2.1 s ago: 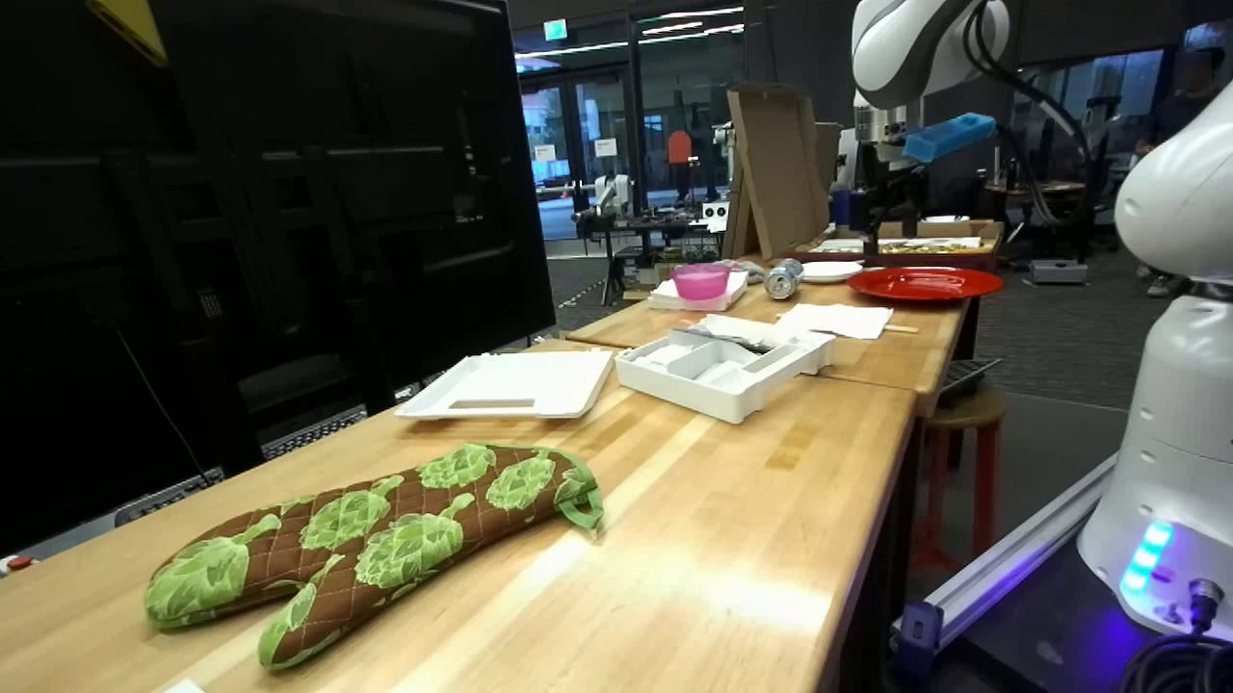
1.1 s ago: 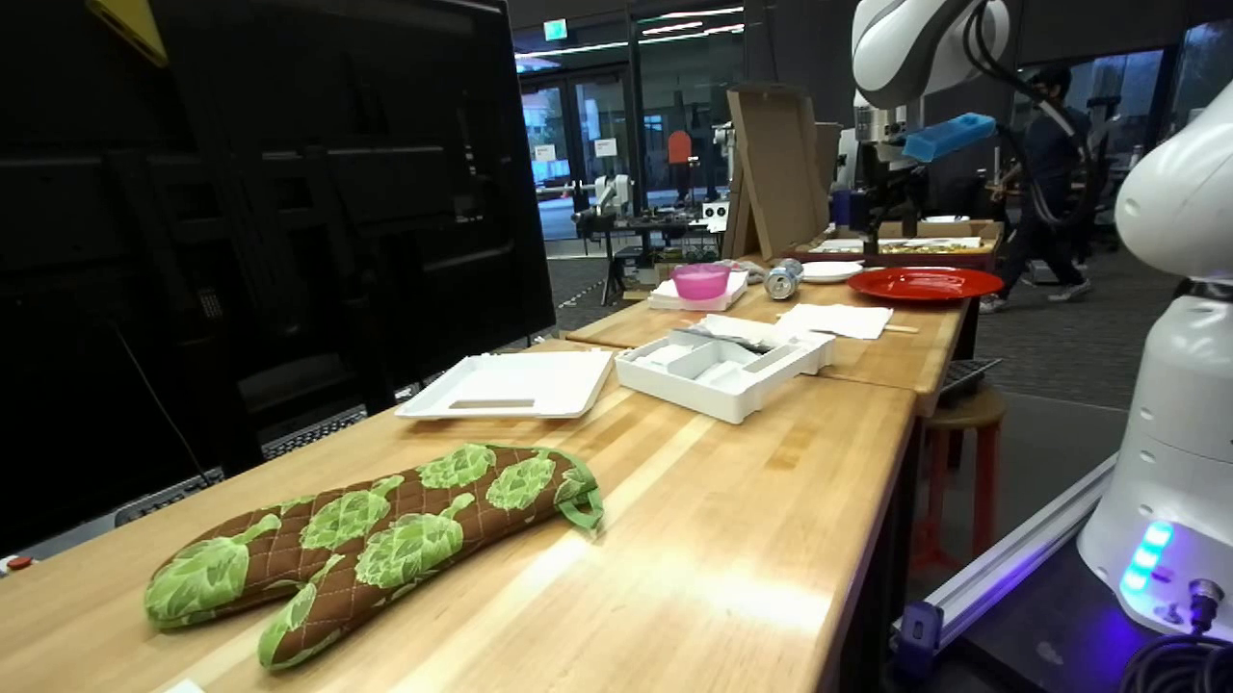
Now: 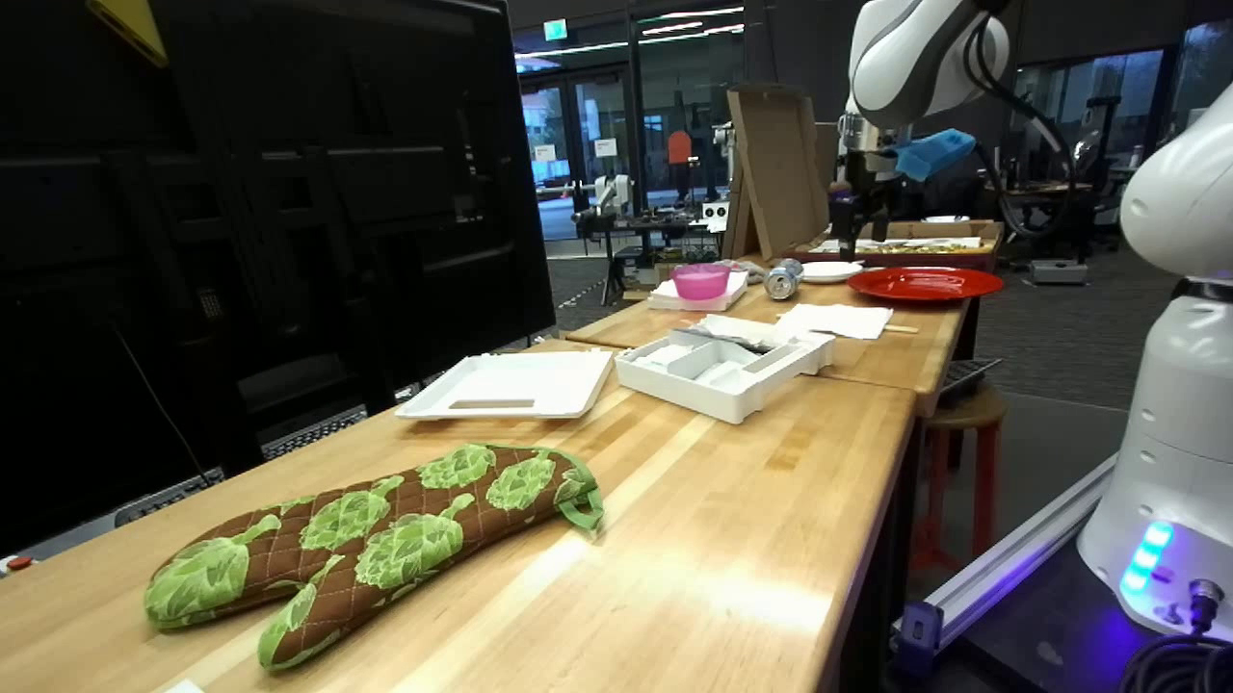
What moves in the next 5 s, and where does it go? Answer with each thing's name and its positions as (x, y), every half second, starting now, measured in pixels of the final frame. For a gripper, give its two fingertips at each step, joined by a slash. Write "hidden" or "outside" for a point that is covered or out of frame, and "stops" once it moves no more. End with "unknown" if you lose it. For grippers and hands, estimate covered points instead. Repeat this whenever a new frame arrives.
gripper: (877, 243)/(848, 262) (850, 253)/(827, 273) (822, 271)/(805, 294) (823, 272)/(806, 295) (801, 313)/(797, 329) (799, 330)/(814, 337) (770, 325)/(786, 339) (740, 331)/(757, 353) (724, 322)/(738, 348) (722, 320)/(730, 347) (724, 320)/(728, 346)

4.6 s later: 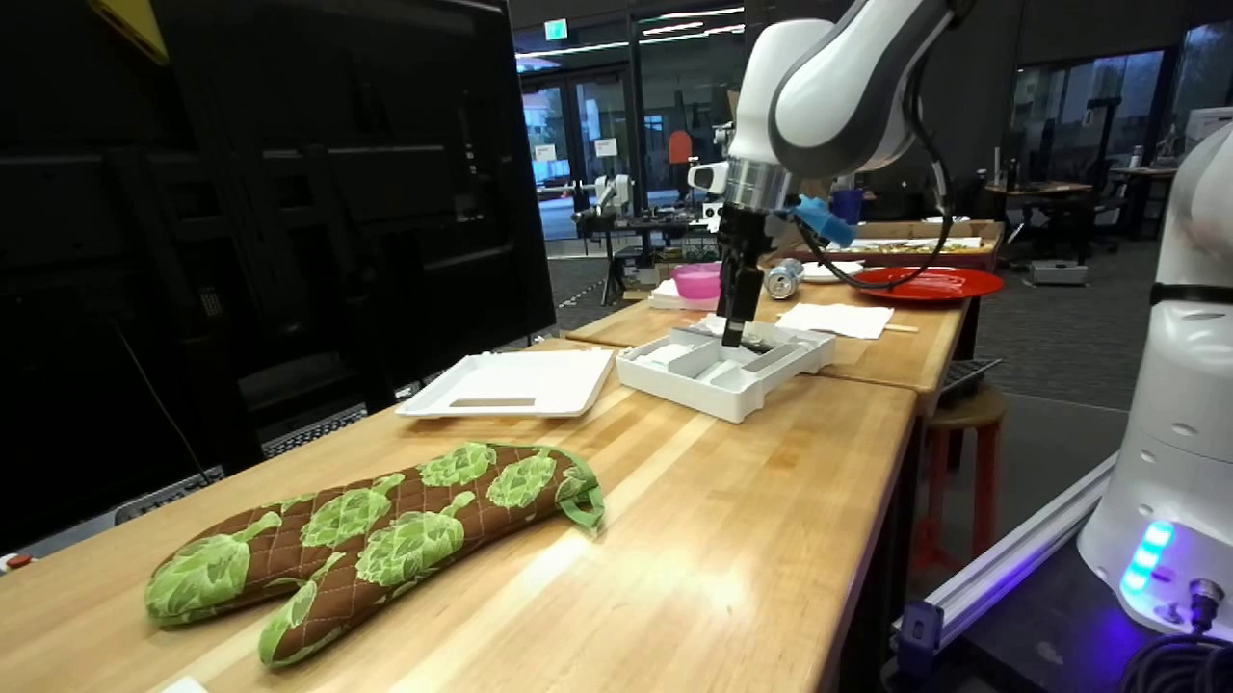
translucent white packet: (744, 331) (736, 330) (729, 328) (721, 327) (707, 327) stops

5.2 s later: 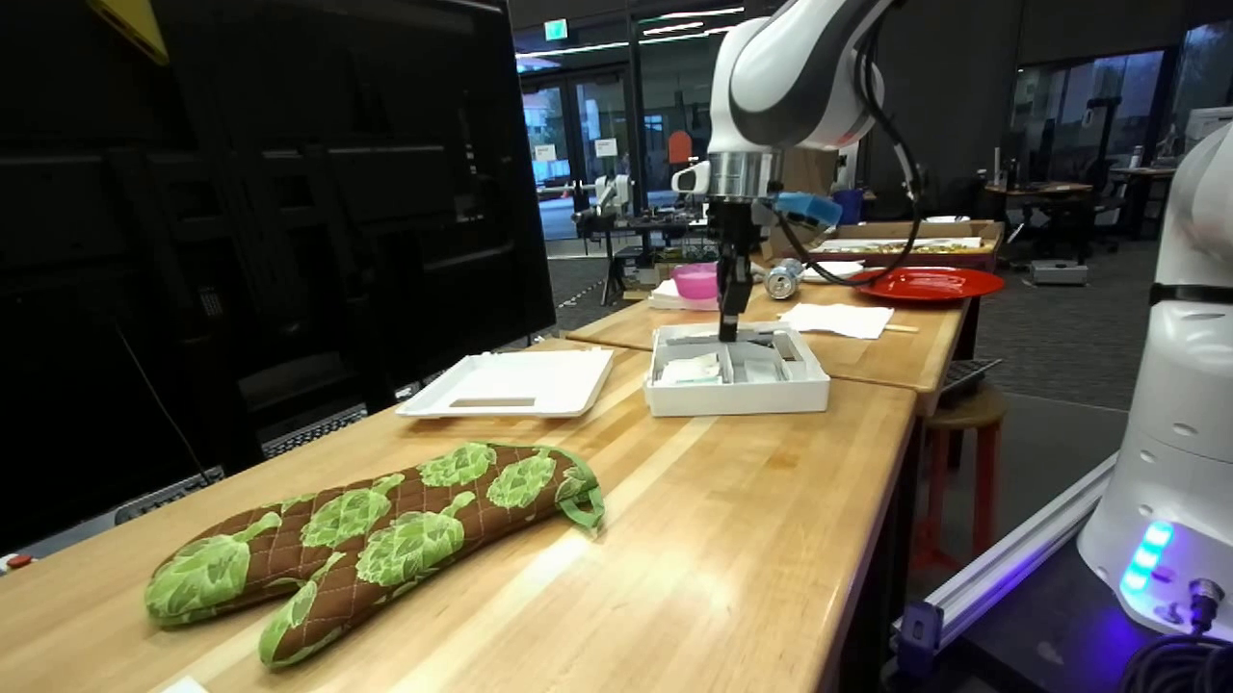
white packet with blue print: (717, 348) (713, 343) (709, 321) (710, 287) (719, 252) (737, 228) (759, 223) (775, 233) (790, 243) (787, 263) (781, 287)
gripper: (727, 342)/(727, 342) (721, 334)/(721, 334) (716, 305)/(716, 305) (720, 260)/(720, 260) (731, 221)/(731, 221) (749, 198)/(749, 198) (770, 198)/(770, 198) (784, 209)/(784, 209) (797, 220)/(797, 220) (797, 238)/(797, 238) (784, 267)/(783, 267)

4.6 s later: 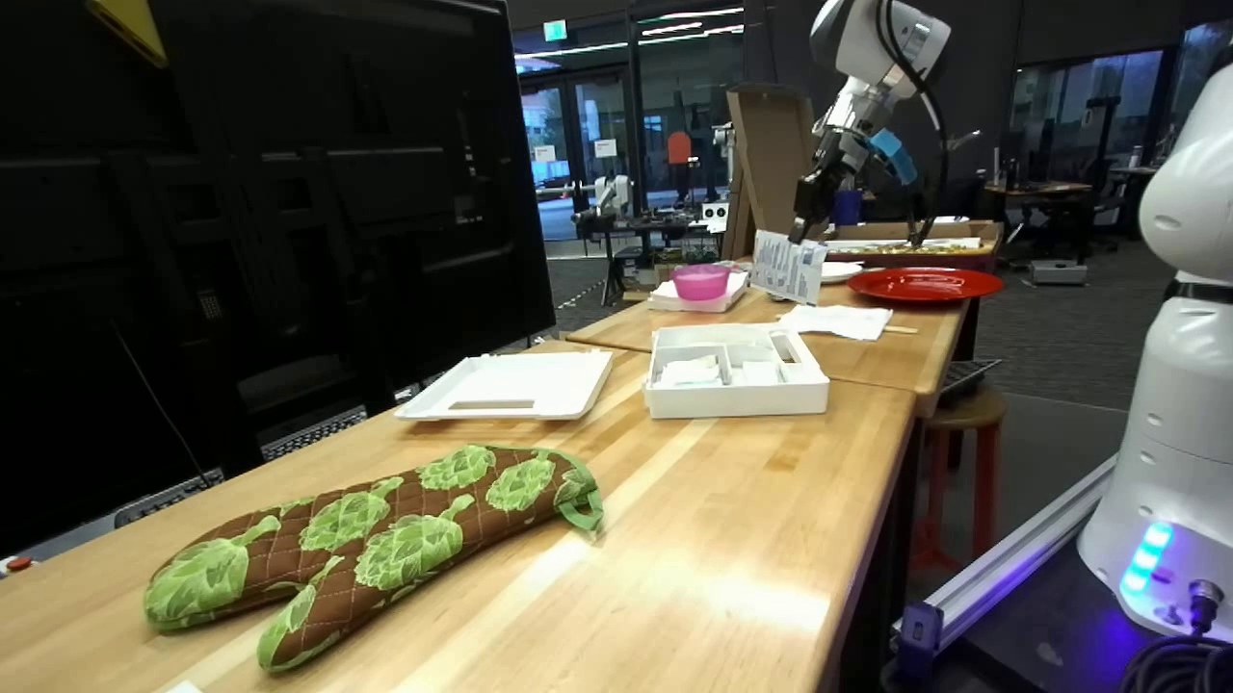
white packet with blue print: (786, 268) (779, 292) (765, 308) (755, 320) stops
gripper: (794, 244)/(794, 244) (783, 270)/(782, 270) (778, 272)/(767, 267) (766, 260)/(751, 255) (755, 283)/(756, 285) (753, 297)/(770, 309) (739, 306)/(762, 322) (731, 306)/(753, 326) (731, 316)/(749, 333) (736, 328)/(741, 333) (737, 325)/(745, 333)

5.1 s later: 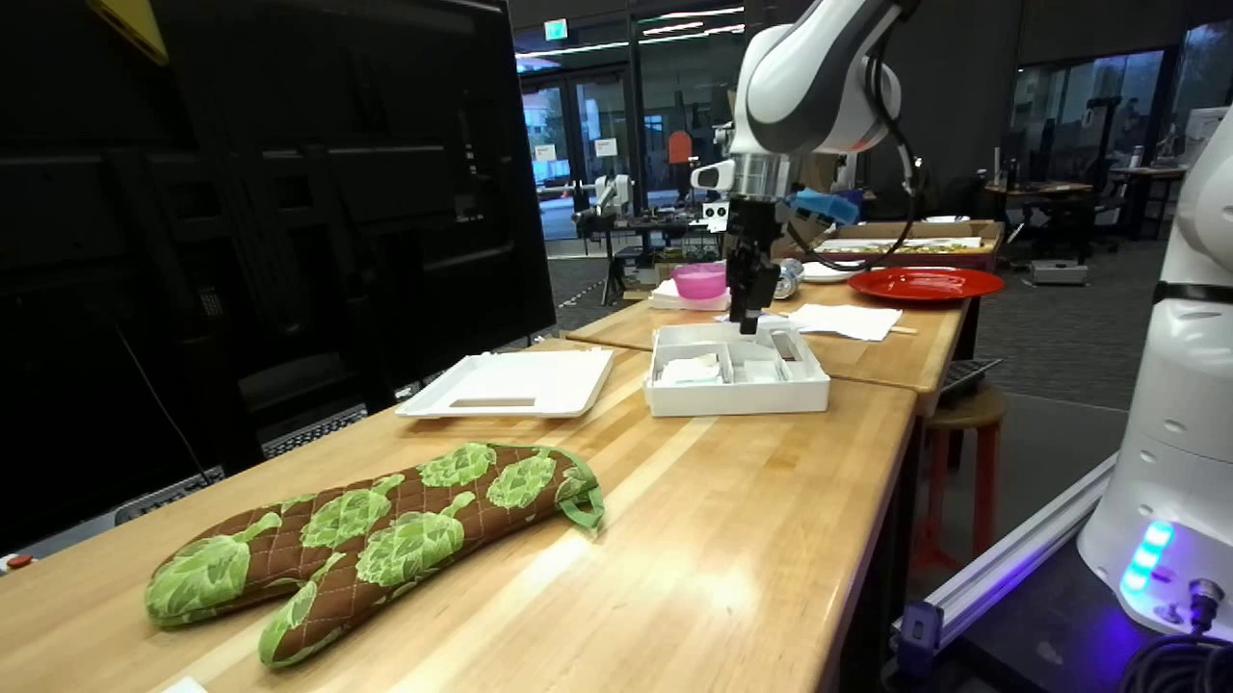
translucent white packet: (711, 335) (711, 335) (711, 335) (711, 335) (711, 335) (711, 335) (706, 335) (704, 334) (705, 330) (707, 318) (707, 292)
gripper: (736, 324)/(747, 335) (740, 330)/(748, 338) (741, 333)/(749, 341) (741, 333)/(753, 344) (742, 335)/(753, 345) (743, 342)/(752, 350) (744, 344)/(744, 345) (742, 344)/(743, 345) (745, 333)/(745, 333) (749, 319)/(751, 319) (749, 291)/(750, 291)

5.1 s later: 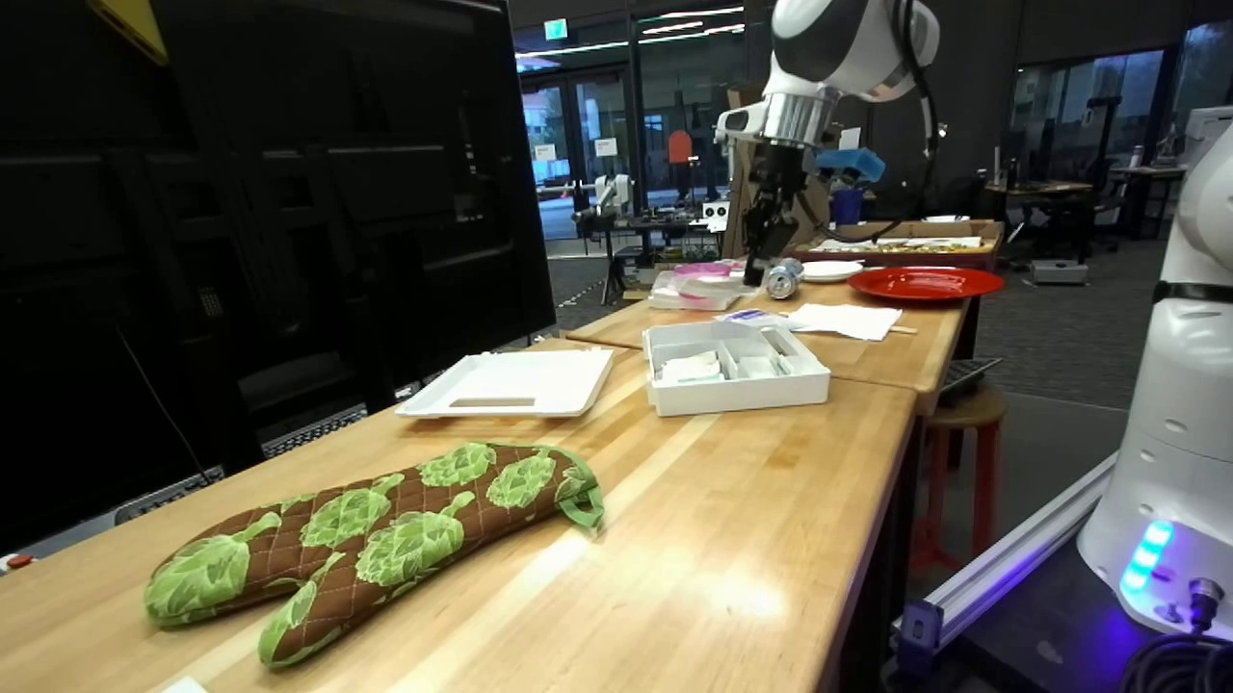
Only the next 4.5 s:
translucent white packet: (707, 289) (726, 276) (740, 272) (746, 277) (758, 290) (765, 313) stops
gripper: (750, 288)/(751, 288) (767, 279)/(768, 279) (773, 275)/(773, 275) (774, 283)/(774, 283) (785, 293)/(784, 293) (785, 296)/(783, 296) (776, 296)/(777, 297) (776, 290)/(791, 296) (798, 261)/(828, 269) (803, 265)/(848, 269)

